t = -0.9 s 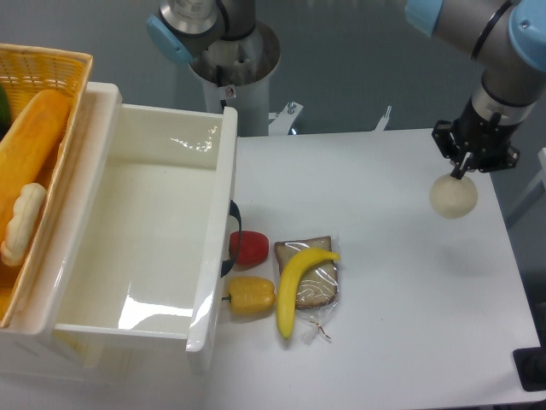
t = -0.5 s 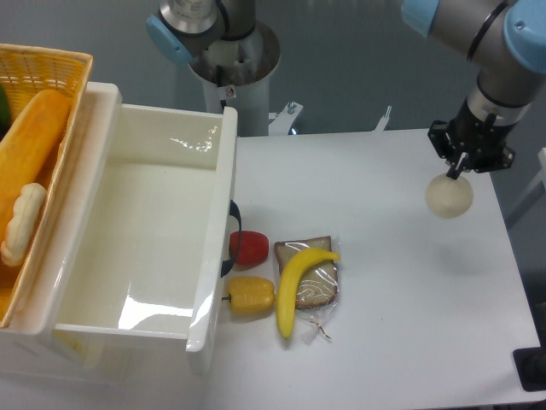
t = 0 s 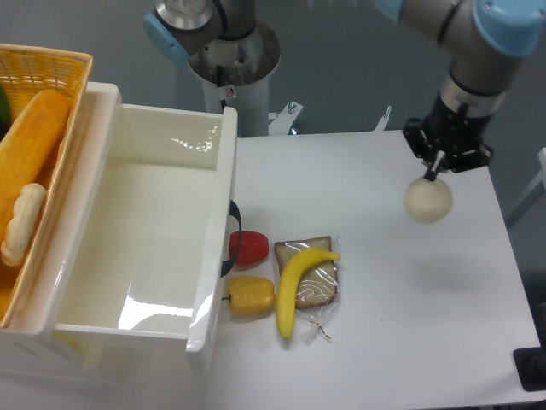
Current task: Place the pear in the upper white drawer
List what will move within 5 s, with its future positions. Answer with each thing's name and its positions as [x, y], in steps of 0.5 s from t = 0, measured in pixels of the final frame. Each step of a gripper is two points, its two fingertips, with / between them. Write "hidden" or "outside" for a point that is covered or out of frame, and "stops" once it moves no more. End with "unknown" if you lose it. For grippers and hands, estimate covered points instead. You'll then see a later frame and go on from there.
pale cream pear: [427, 200] [356, 194] [272, 172] [198, 170] [168, 185] [154, 206] [158, 229] [175, 238] [187, 241] stops
gripper: [434, 177]/[434, 177] [368, 162]/[368, 162] [272, 129]/[272, 129] [196, 131]/[196, 131] [165, 149]/[165, 149] [158, 177]/[158, 177] [157, 199]/[152, 193] [170, 206]/[138, 176] [218, 200]/[171, 169] [327, 190]/[269, 171] [395, 208]/[343, 189]

